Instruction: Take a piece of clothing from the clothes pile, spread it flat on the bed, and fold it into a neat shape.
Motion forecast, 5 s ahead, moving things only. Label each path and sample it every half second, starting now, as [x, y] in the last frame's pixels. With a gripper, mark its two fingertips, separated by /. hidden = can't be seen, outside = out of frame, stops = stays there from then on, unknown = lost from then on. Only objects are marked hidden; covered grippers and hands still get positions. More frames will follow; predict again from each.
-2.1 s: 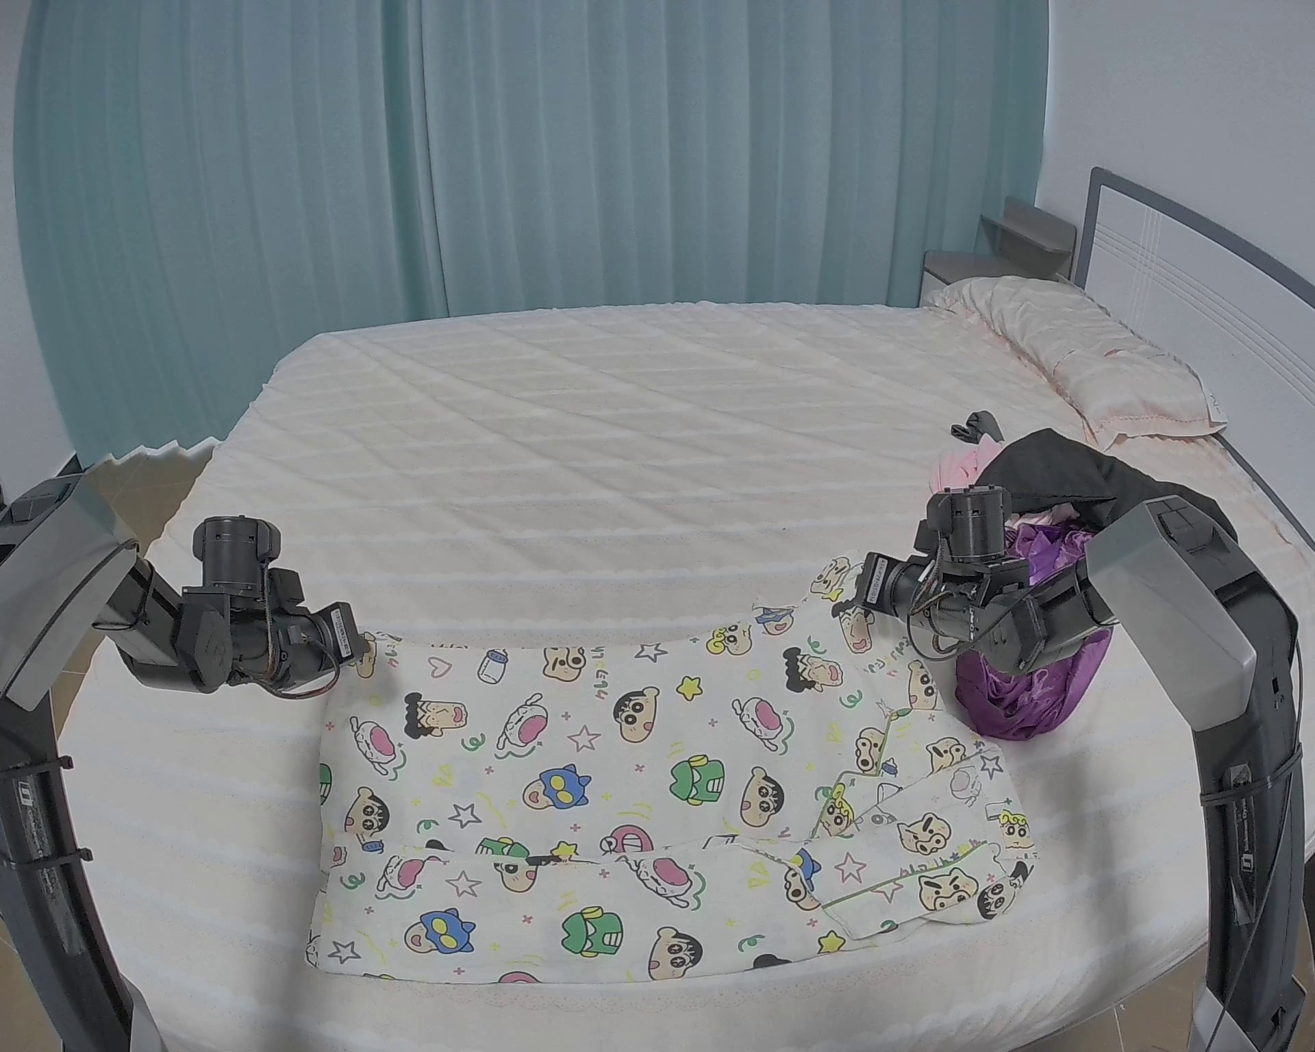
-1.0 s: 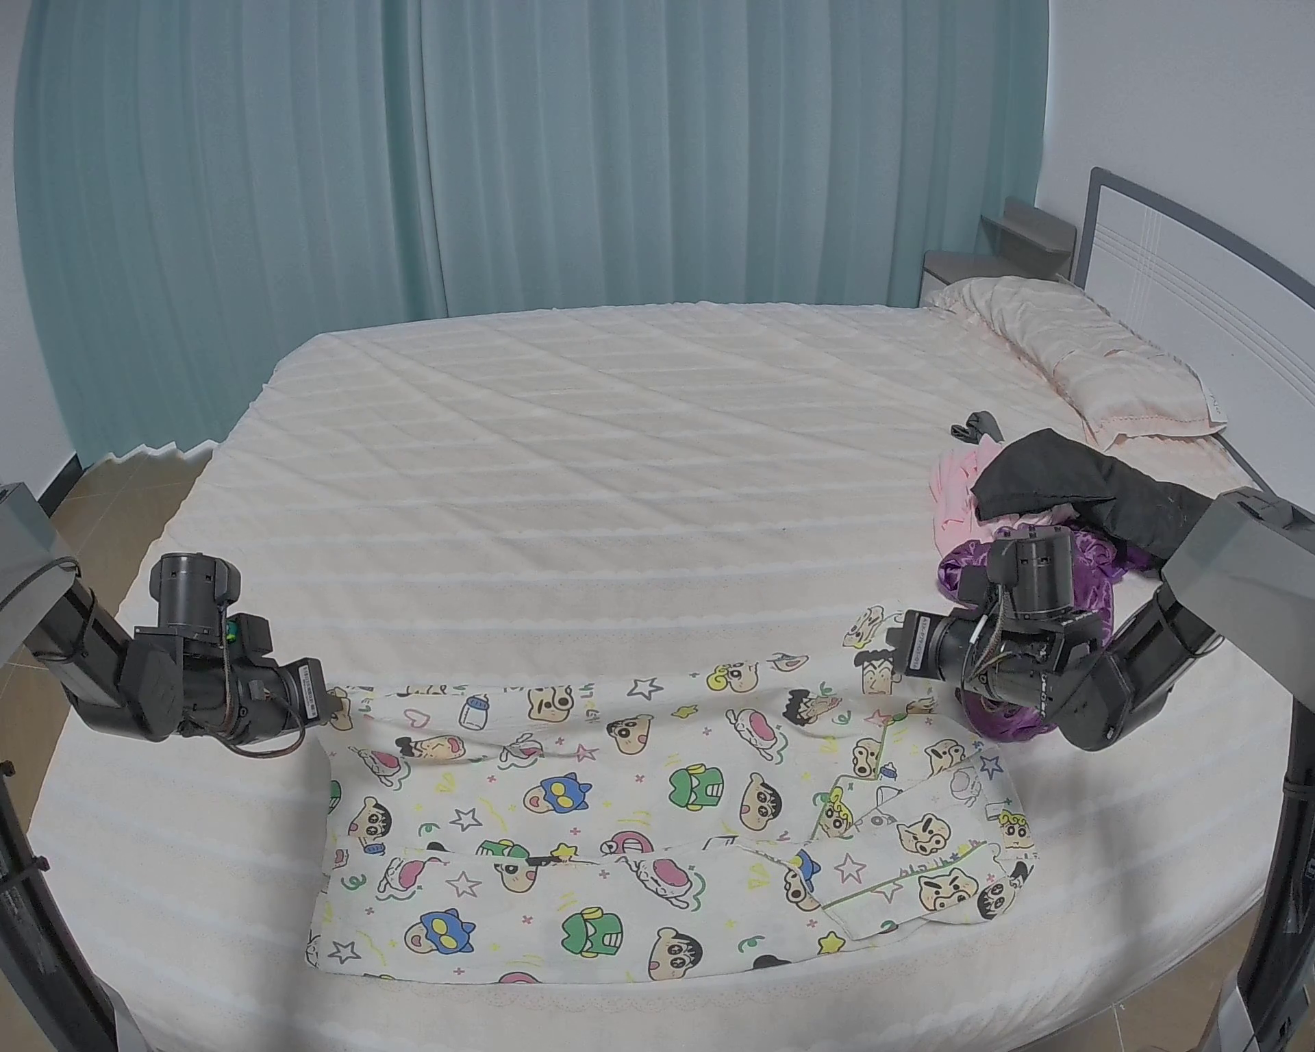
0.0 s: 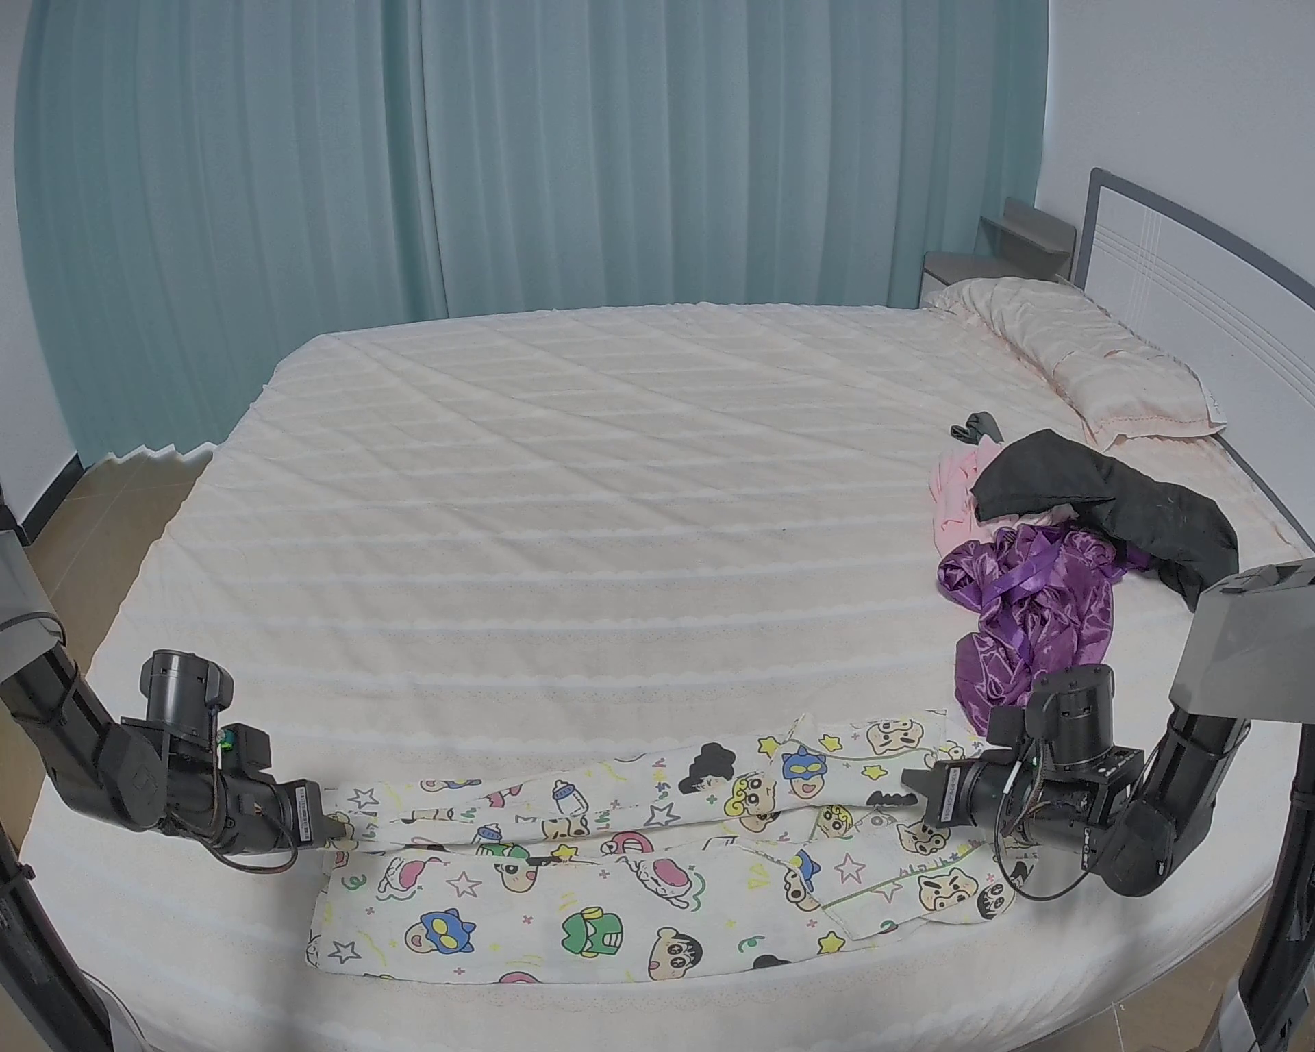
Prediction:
robot's left gripper: [338, 829]/[342, 828] [298, 863]/[368, 844] [298, 845]/[345, 783] [299, 851]/[345, 791] [303, 863]/[350, 804] [307, 869]/[353, 810] [312, 872]/[357, 812] [314, 876]/[358, 816] [314, 876]/[358, 816] [308, 845]/[350, 774] [331, 823]/[384, 754]
robot's right gripper: [908, 771]/[924, 770] [900, 783]/[971, 799] [901, 760]/[964, 792] [895, 751]/[945, 776] [942, 761]/[945, 763] [959, 761]/[971, 768] [926, 709]/[987, 741] [844, 695]/[915, 725] [857, 707]/[925, 739] [875, 696]/[946, 730] [890, 709]/[957, 749]

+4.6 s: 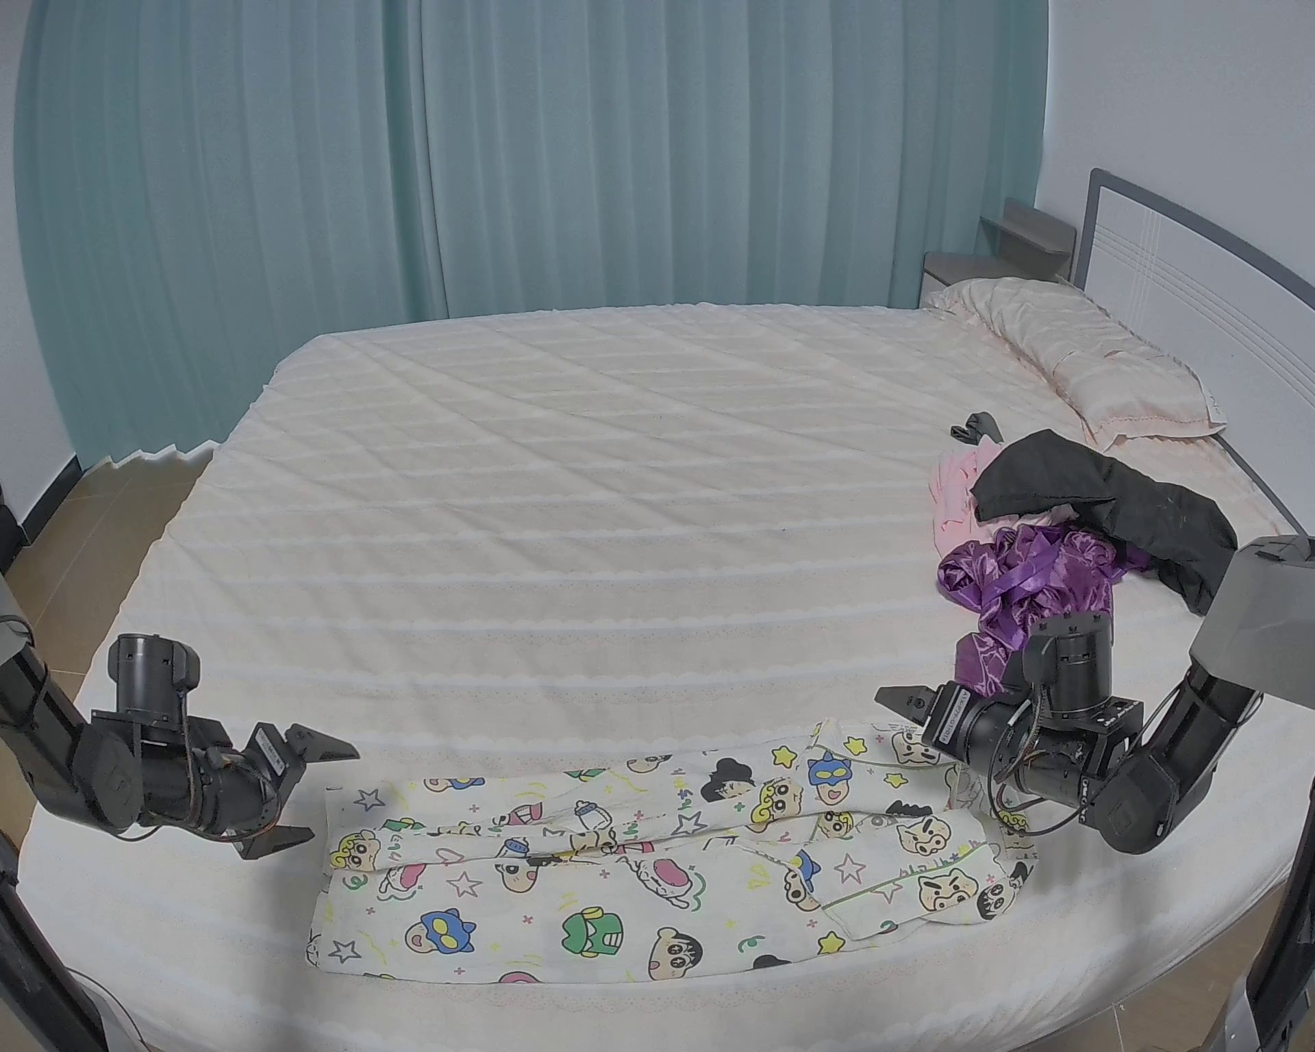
white cartoon-print pajama shirt: [668, 859] [668, 859] [668, 859] [667, 858] [665, 858] [664, 857] [645, 844] [641, 841] [649, 844] stops
robot's left gripper: [312, 833]/[356, 758] [330, 829]/[385, 763] [332, 845]/[389, 782] [344, 844]/[391, 793] [362, 826]/[365, 823] [353, 772]/[356, 769] [342, 669]/[344, 665] [330, 672]/[332, 669] [323, 689]/[347, 653] [356, 693]/[413, 653] [379, 717]/[433, 699]
robot's right gripper: [882, 694]/[951, 732] [891, 712]/[958, 752] [896, 720]/[962, 759] [892, 718]/[958, 757] [869, 722]/[944, 750] [835, 726]/[918, 743] [830, 732]/[911, 750] [829, 732]/[909, 754] [831, 730]/[911, 756] [828, 736]/[908, 761] [827, 740]/[908, 764]

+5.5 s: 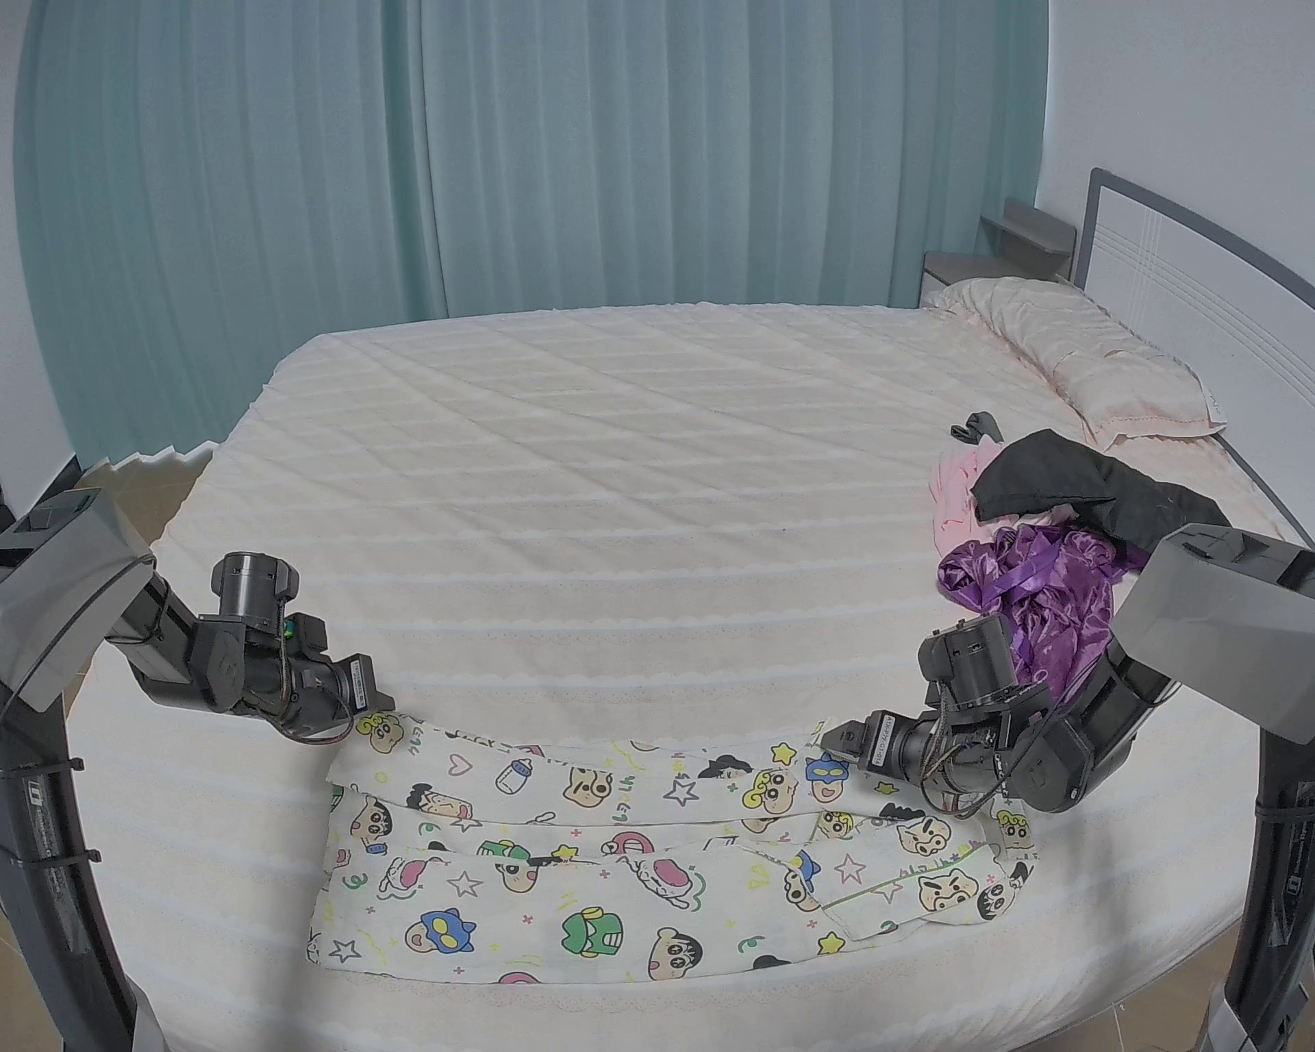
robot's left gripper: [388, 707]/[392, 706] [358, 735]/[361, 734] [338, 807]/[341, 807] [310, 856]/[352, 855] [285, 837]/[343, 801] [316, 806]/[374, 768] [340, 807]/[366, 792] [344, 771]/[347, 769] [345, 735]/[348, 733] [325, 765]/[373, 719] [299, 802]/[335, 727]
robot's right gripper: [829, 739]/[909, 764] [829, 740]/[910, 764] [830, 742]/[911, 766] [830, 744]/[911, 768] [830, 742]/[911, 767] [831, 742]/[911, 767] [831, 741]/[911, 766] [831, 742]/[911, 767] [831, 742]/[911, 767] [847, 721]/[926, 751] [907, 775]/[986, 804]

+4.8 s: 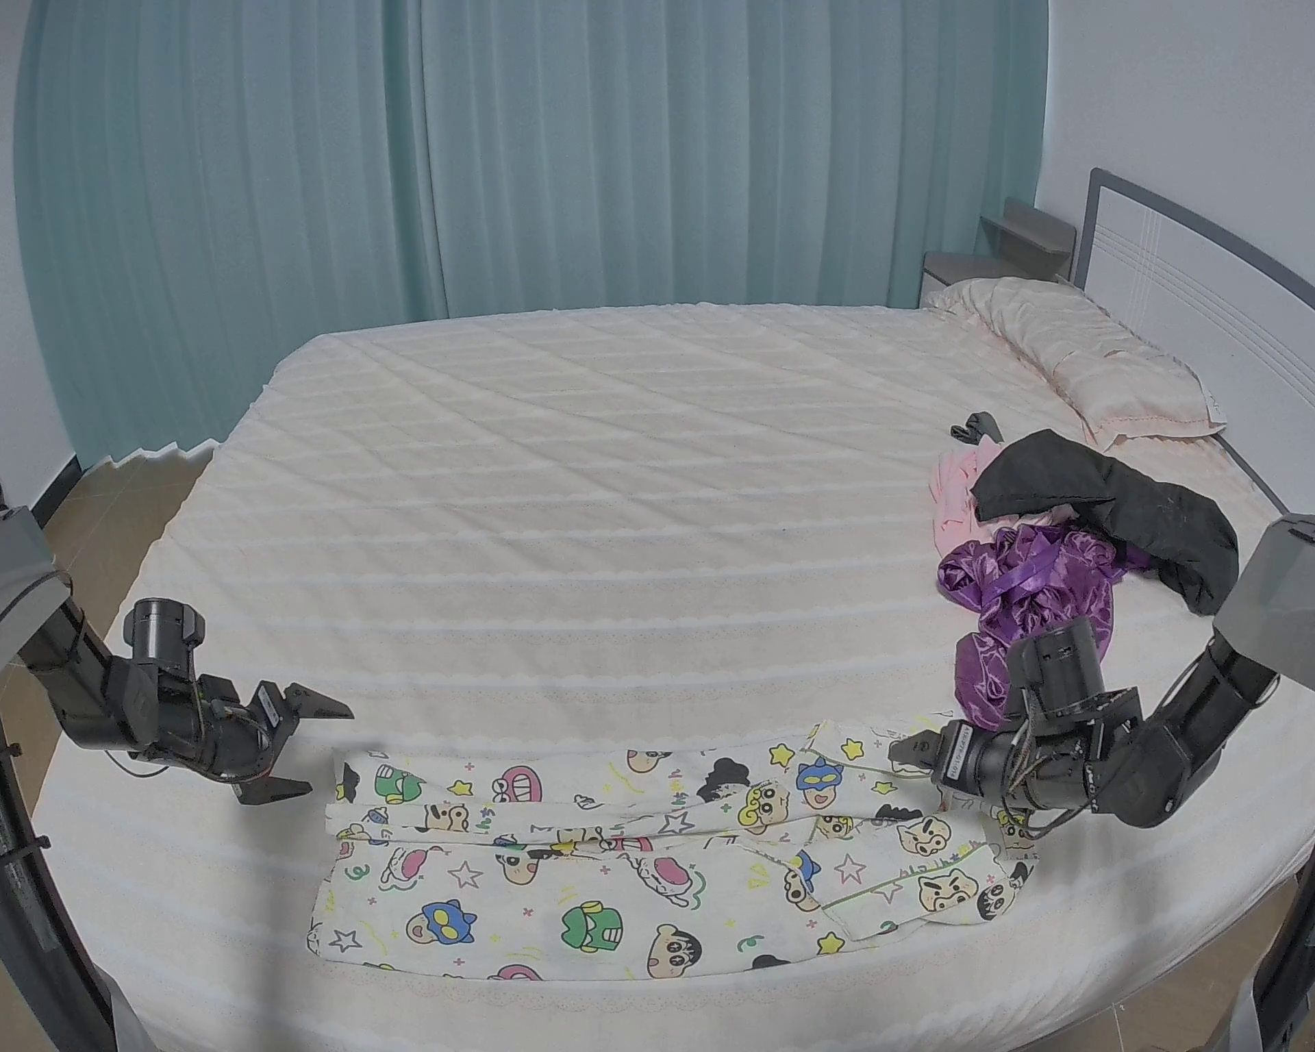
white cartoon-print pajama shirt: [660, 851] [660, 851] [664, 852] [668, 853] [668, 853] [668, 853] [668, 853] [668, 853] [666, 853] [636, 850] [577, 847]
robot's left gripper: [312, 785]/[352, 717] [295, 809]/[329, 732] [295, 816]/[330, 739] [296, 818]/[330, 741] [296, 821]/[344, 758] [328, 842]/[403, 814] [341, 852]/[421, 834] [360, 856]/[444, 842] [398, 854]/[402, 853] [335, 825]/[339, 824] [256, 794]/[259, 792]
robot's right gripper: [893, 750]/[972, 780] [893, 762]/[970, 792] [924, 777]/[928, 779] [945, 773]/[950, 775] [946, 762]/[1017, 800] [976, 760]/[1041, 800] [984, 783]/[1047, 823] [984, 793]/[1045, 832] [983, 803]/[1045, 841] stops

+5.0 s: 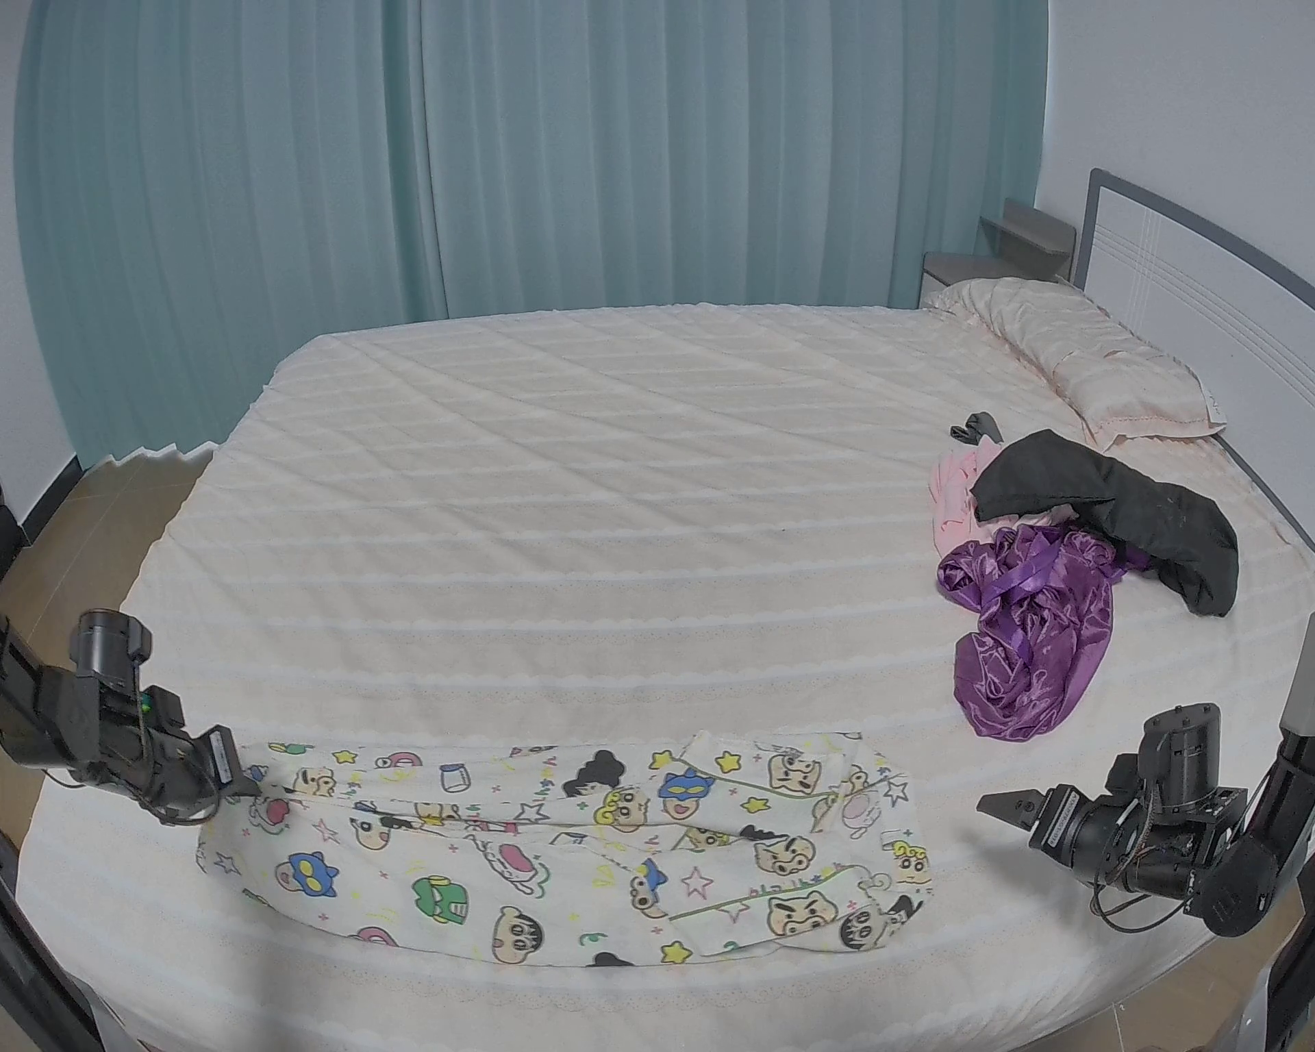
white cartoon-print pajama shirt: [577, 847] [448, 834] [475, 836] [523, 841] [572, 846] [590, 849] [588, 850] [591, 853] [596, 856] [600, 859] [610, 863]
robot's left gripper: [256, 794]/[259, 792] [135, 727]/[138, 724] [232, 713]/[236, 711] [470, 775]/[476, 773] [671, 816]/[677, 813] [652, 818]/[756, 776] [681, 820]/[808, 750] [519, 808]/[628, 745] [536, 866]/[639, 811] [680, 908]/[791, 855] [601, 846]/[696, 779]

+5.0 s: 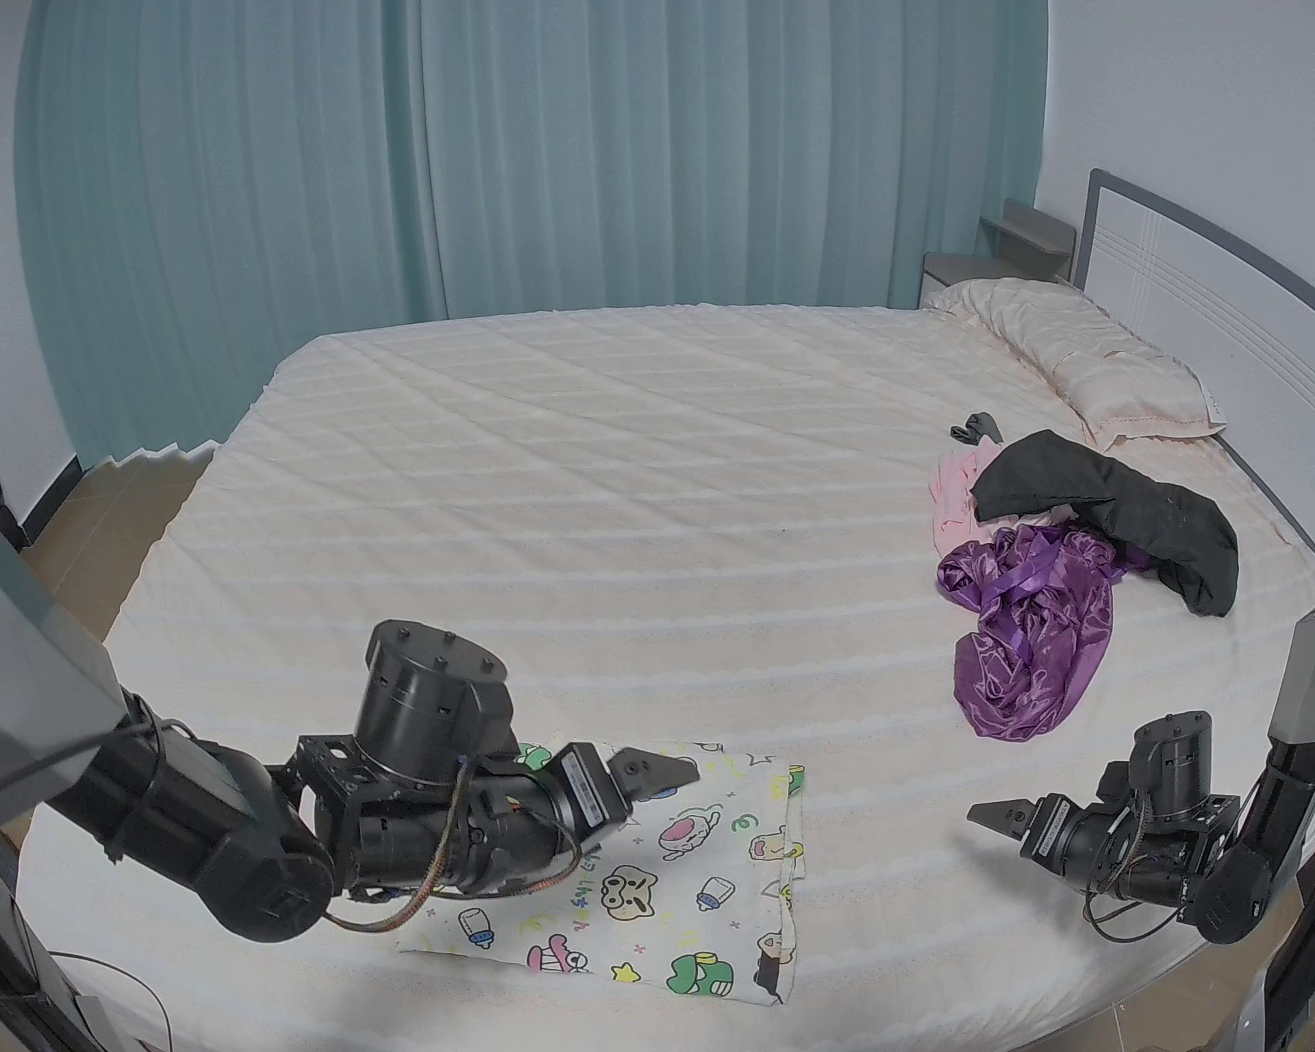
white cartoon-print pajama shirt: [610, 863] [610, 863] [613, 838] [614, 816] [614, 810] [642, 813] [670, 816] stops
robot's left gripper: [601, 846]/[696, 779] [476, 880]/[555, 810] [414, 942]/[471, 860] [416, 940]/[460, 849] [401, 908]/[430, 811] stops
robot's right gripper: [974, 811]/[1034, 851] [973, 813]/[1033, 852] [959, 831]/[1023, 866] [943, 835]/[1007, 869] [854, 857]/[923, 882] [788, 889]/[865, 900] [795, 898]/[872, 908] [837, 906]/[841, 906] [878, 883]/[882, 883] [847, 794]/[915, 818] [793, 673]/[863, 710]

